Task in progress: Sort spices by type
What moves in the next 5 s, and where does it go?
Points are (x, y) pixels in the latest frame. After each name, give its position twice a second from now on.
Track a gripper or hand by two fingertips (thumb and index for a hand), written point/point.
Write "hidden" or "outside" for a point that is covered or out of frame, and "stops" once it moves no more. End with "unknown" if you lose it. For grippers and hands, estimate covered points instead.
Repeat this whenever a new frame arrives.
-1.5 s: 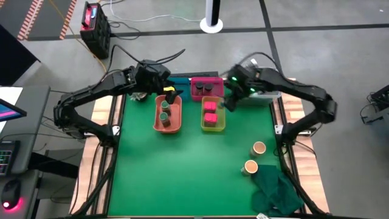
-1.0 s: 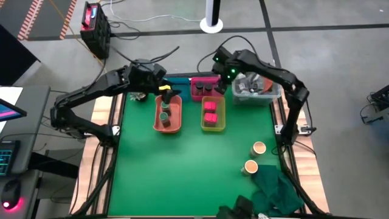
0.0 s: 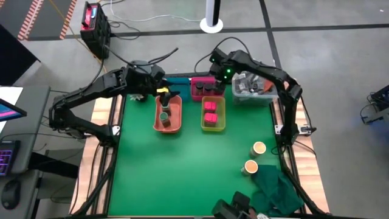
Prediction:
spice jar with tan lid: (258, 149) (258, 149) (258, 149) (258, 149) hidden (258, 149) (254, 152) (245, 144) (219, 117) (194, 96) (183, 85)
human hand: (242, 217)/(250, 209) outside outside outside outside outside outside outside outside outside (200, 217)/(207, 209)
robot's left gripper: (174, 84)/(180, 92) (174, 84)/(180, 93) (175, 85)/(180, 94) (176, 86)/(180, 96) (174, 88)/(178, 99) (173, 90)/(178, 101) (174, 91)/(178, 101) (173, 89)/(177, 100) (170, 90)/(175, 100) (163, 92)/(168, 101) (154, 99)/(161, 105)
robot's right gripper: (217, 89)/(222, 81) (220, 93)/(225, 83) (234, 113)/(240, 105) (248, 143)/(255, 132) (257, 150)/(264, 135) (258, 155)/(266, 141) (256, 157)/(262, 145) (247, 149)/(252, 139) (223, 124)/(228, 113) (192, 100)/(197, 91) (185, 89)/(189, 80)

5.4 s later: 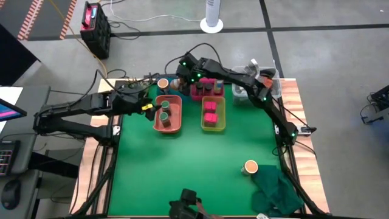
human hand: (192, 214)/(198, 203) (194, 214)/(200, 200) (195, 213)/(202, 198) (207, 214)/(223, 194) (226, 213)/(245, 194) (228, 214)/(247, 195) (232, 214)/(250, 195) (227, 216)/(244, 197) (221, 217)/(238, 198) (217, 217)/(236, 199) (219, 217)/(240, 203)
robot's left gripper: (153, 100)/(161, 106) (153, 100)/(161, 105) (153, 100)/(161, 105) (154, 101)/(161, 107) (154, 102)/(162, 109) (155, 103)/(162, 109) (155, 104)/(162, 111) stops
robot's right gripper: (178, 89)/(181, 80) (180, 93)/(184, 84) (181, 94)/(185, 83) (193, 78)/(201, 69) (211, 77)/(220, 68) (211, 80)/(218, 72) (214, 82)/(221, 74) (214, 87)/(219, 80) (209, 84)/(218, 79) stops

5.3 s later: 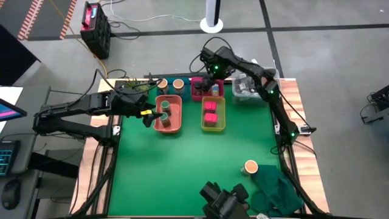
tall black-capped spice bottle: (215, 87) (215, 87) (215, 87) (215, 87) (214, 88) (213, 89) hidden hidden hidden (193, 71) (196, 73)
human hand: (222, 217)/(245, 205) (222, 217)/(242, 203) (222, 216)/(239, 202) (222, 216)/(238, 203) (221, 217)/(237, 205) (221, 217)/(237, 208) (223, 218)/(238, 212) outside outside outside outside
robot's left gripper: (156, 107)/(162, 114) (157, 107)/(162, 115) (157, 108)/(162, 115) (157, 108)/(162, 115) (157, 107)/(162, 114) (157, 106)/(162, 113) (157, 107)/(162, 113) (157, 107)/(162, 114) (157, 107)/(163, 114) (171, 103)/(176, 111) (185, 93)/(187, 102)
robot's right gripper: (214, 85)/(223, 80) (212, 88)/(220, 81) (212, 92)/(219, 85) (211, 93)/(217, 86) (212, 95)/(220, 89) (209, 95)/(218, 90) (211, 100)/(219, 94) (214, 100)/(219, 95) (214, 90)/(218, 87) (198, 74)/(201, 70) (193, 80)/(197, 74)

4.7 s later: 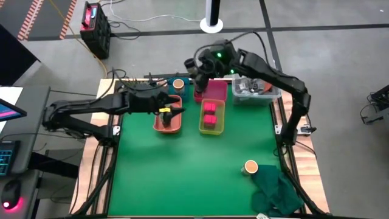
tall black-capped spice bottle: (193, 71) (193, 73) (182, 75) (177, 75) (177, 76) (177, 77) (178, 79) (180, 82) (181, 86) (182, 87) (187, 87)
robot's left gripper: (181, 100)/(185, 109) (186, 88)/(187, 99) (185, 83)/(185, 94) (186, 87)/(184, 100) (183, 78)/(182, 91) (182, 78)/(183, 90) (183, 83)/(184, 90) (184, 86)/(185, 93) (185, 88)/(185, 96) (185, 88)/(185, 98) (172, 79)/(177, 92)
robot's right gripper: (190, 76)/(193, 71) (187, 79)/(190, 73) (176, 83)/(178, 77) (171, 80)/(174, 73) (172, 85)/(175, 78) (172, 86)/(175, 79) (173, 89)/(178, 76) (177, 80)/(184, 66) (178, 81)/(184, 69) (179, 80)/(183, 72) (184, 85)/(188, 77)

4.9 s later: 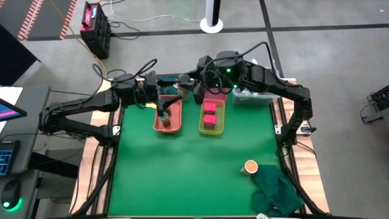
tall black-capped spice bottle: (183, 88) (198, 84) (199, 84) (198, 85) (198, 85) (198, 85) (198, 87) (201, 87) (207, 85) stops
robot's left gripper: (178, 81)/(181, 95) (163, 86)/(169, 96) (164, 101)/(171, 110) (161, 99)/(167, 107) (160, 98)/(166, 106) (159, 97)/(165, 105) (158, 98)/(163, 106) (157, 98)/(163, 106) (156, 97)/(161, 105) (151, 96)/(156, 103) (152, 96)/(156, 104)
robot's right gripper: (180, 83)/(184, 75) (202, 81)/(209, 74) (203, 78)/(210, 74) (208, 80)/(216, 78) (211, 82)/(218, 80) (207, 83)/(215, 79) (207, 85)/(216, 84) (210, 81)/(218, 80) (211, 86)/(220, 84) (209, 87)/(218, 85) (206, 90)/(218, 87)

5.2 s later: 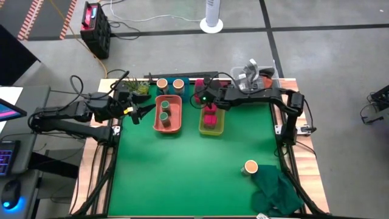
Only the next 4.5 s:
spice jar with tan lid: (249, 168) (249, 168) (249, 168) (249, 168) (249, 168) (249, 168) (249, 168) (249, 167) (234, 159) (202, 134)
robot's left gripper: (152, 96)/(156, 104) (151, 98)/(156, 106) (155, 114)/(159, 124) stops
robot's right gripper: (208, 91)/(221, 87) (215, 90)/(227, 83) (224, 130)/(230, 116) (245, 161)/(249, 144) (250, 173)/(254, 156) (250, 175)/(254, 159) (248, 177)/(252, 160) (249, 175)/(252, 160) (238, 167)/(239, 155) (203, 140)/(204, 127)

